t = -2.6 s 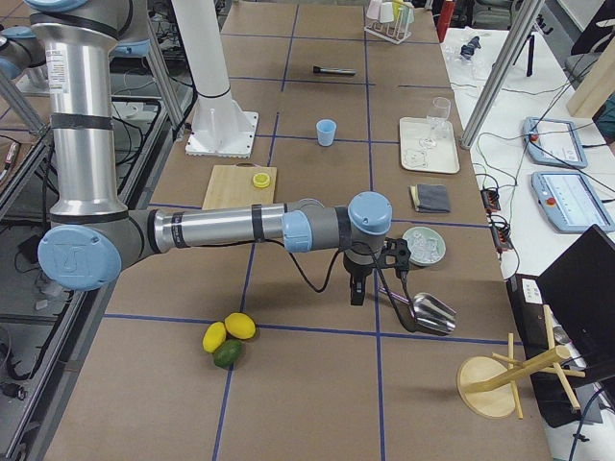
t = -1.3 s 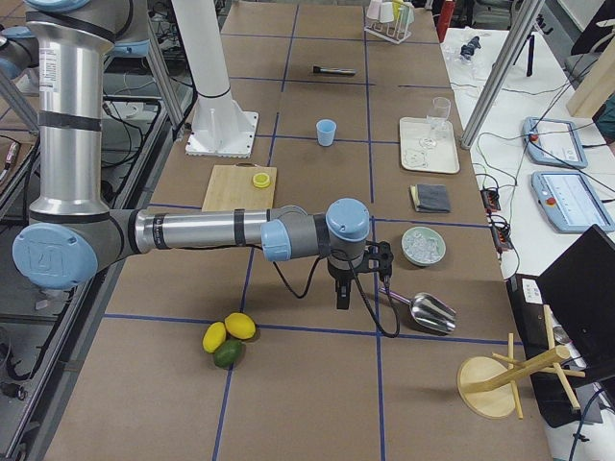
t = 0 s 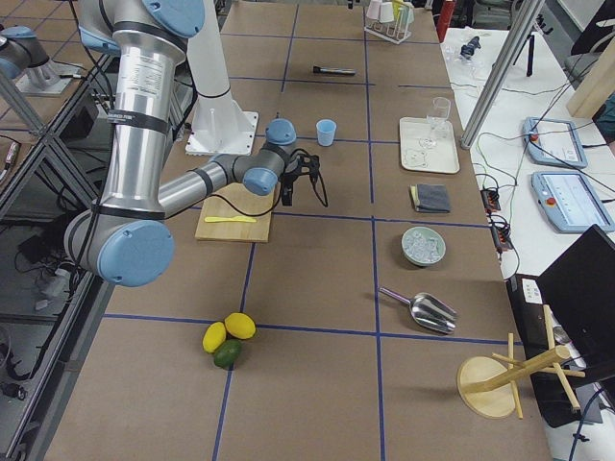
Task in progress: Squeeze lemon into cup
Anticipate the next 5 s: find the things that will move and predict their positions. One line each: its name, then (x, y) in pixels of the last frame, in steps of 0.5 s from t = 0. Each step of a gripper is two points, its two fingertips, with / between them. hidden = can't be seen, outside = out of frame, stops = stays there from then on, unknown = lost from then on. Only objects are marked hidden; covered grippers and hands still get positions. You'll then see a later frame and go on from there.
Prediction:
yellow lemon slice: hidden (261, 179) (261, 179) (261, 179) (262, 179) (263, 179) (264, 179) (265, 176) (268, 166) (272, 156) (285, 141)
robot's right gripper: (293, 184)/(291, 206) (276, 176)/(273, 196) (268, 166)/(265, 183) (264, 167)/(260, 183) (262, 171)/(259, 187) (262, 174)/(258, 189) (262, 177)/(259, 189) (263, 176)/(260, 186) (263, 175)/(261, 183) (266, 166)/(264, 173) (286, 138)/(283, 145)

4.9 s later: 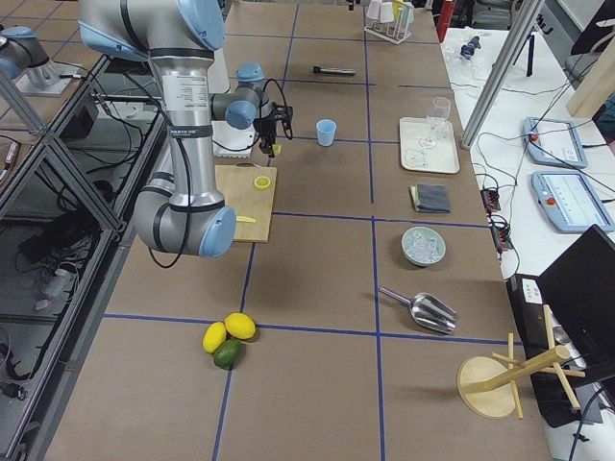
yellow lemon slice: (275, 149) (309, 123) (322, 118) (326, 118) (328, 119) (328, 119) hidden hidden hidden hidden hidden
robot's left gripper: (357, 4)/(351, 10) (357, 4)/(351, 10) (357, 4)/(351, 10) (357, 4)/(351, 10) (357, 4)/(351, 10) (357, 4)/(351, 10) (357, 4)/(351, 10) (357, 4)/(351, 10) (356, 21)/(354, 28) (354, 43)/(351, 52) (346, 59)/(343, 68)
robot's right gripper: (277, 147)/(275, 154) (309, 123)/(307, 130) (323, 117)/(320, 125) (325, 118)/(322, 126) (327, 118)/(324, 127) (327, 118)/(324, 128) (327, 117)/(323, 128) (327, 116)/(323, 129) (326, 117)/(321, 134) (330, 142)/(327, 162) (333, 169)/(333, 190)

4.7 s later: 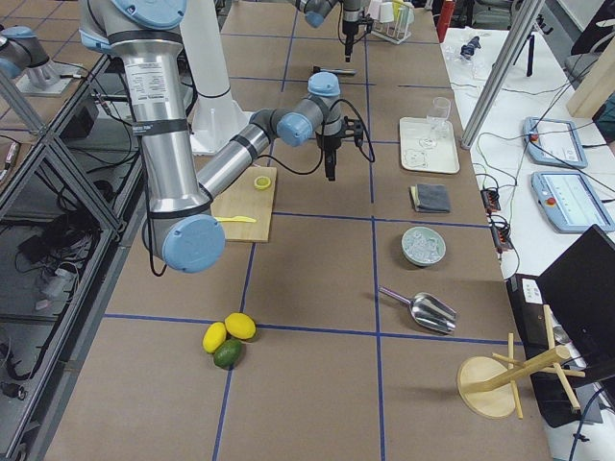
steel muddler with black tip: (334, 71) (334, 71) (335, 69) (335, 67) (340, 61) (347, 51) (343, 54) (337, 68) (339, 82) (338, 90) (338, 97)
robot's left gripper: (350, 52)/(347, 61) (345, 62)/(342, 71) (344, 67)/(342, 74) (344, 69)/(343, 72) (348, 58)/(347, 60) (359, 45)/(357, 47) (354, 47)/(352, 49) (346, 58)/(343, 60) (347, 72)/(345, 74) (346, 78)/(344, 80) (345, 88)/(343, 91)
robot's right gripper: (333, 159)/(332, 179) (333, 171)/(334, 191) (332, 171)/(333, 191) (332, 170)/(332, 190) (336, 168)/(335, 189) (342, 170)/(340, 193) (345, 174)/(342, 197) (346, 176)/(343, 199) (346, 177)/(343, 200) (347, 177)/(343, 200) (345, 183)/(342, 208)

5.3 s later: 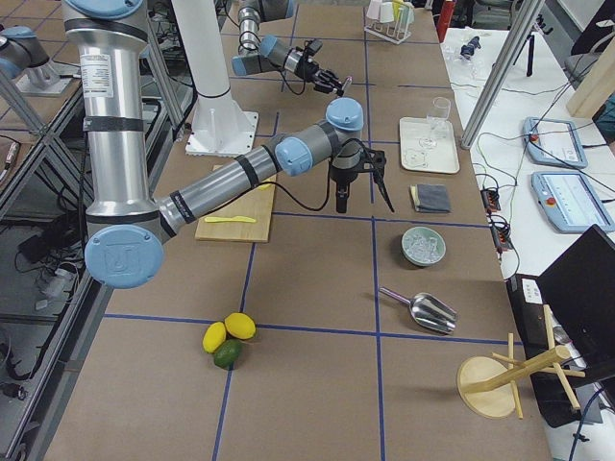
steel muddler with black tip: (337, 102) hidden hidden (333, 112) (341, 98) (356, 74) (357, 67) (357, 64) (357, 61) (353, 57) (349, 56)
robot's left gripper: (346, 91)/(343, 95) (345, 103)/(343, 107) (343, 111)/(340, 115) (342, 108)/(339, 112) (342, 89)/(339, 93) (367, 60)/(364, 64) (382, 64)/(379, 68) (378, 60)/(376, 63) (362, 59)/(362, 63) (358, 52)/(358, 56) (358, 56)/(358, 59)

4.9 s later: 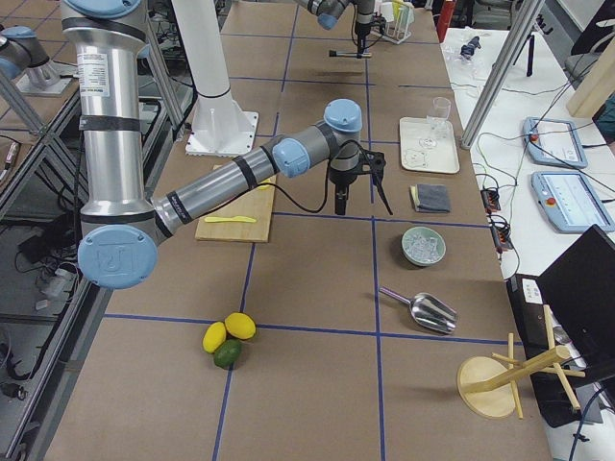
steel muddler with black tip: (350, 55) (346, 60) (342, 65) (340, 68) stops
robot's left gripper: (358, 54)/(358, 57) (353, 65)/(353, 68) (349, 69)/(349, 72) (348, 68)/(348, 72) (347, 68)/(347, 71) (347, 68)/(347, 72) (348, 65)/(347, 73) (354, 51)/(352, 62) (365, 12)/(362, 21) outside/(350, 2) outside/(343, 1)
robot's right gripper: (344, 189)/(341, 214) (344, 188)/(341, 213) (344, 188)/(341, 213) (343, 188)/(341, 213) (343, 187)/(341, 212) (343, 187)/(341, 212) (343, 187)/(341, 212) (346, 191)/(344, 216) (354, 230)/(357, 257) (356, 268)/(360, 299) (356, 271)/(360, 303)

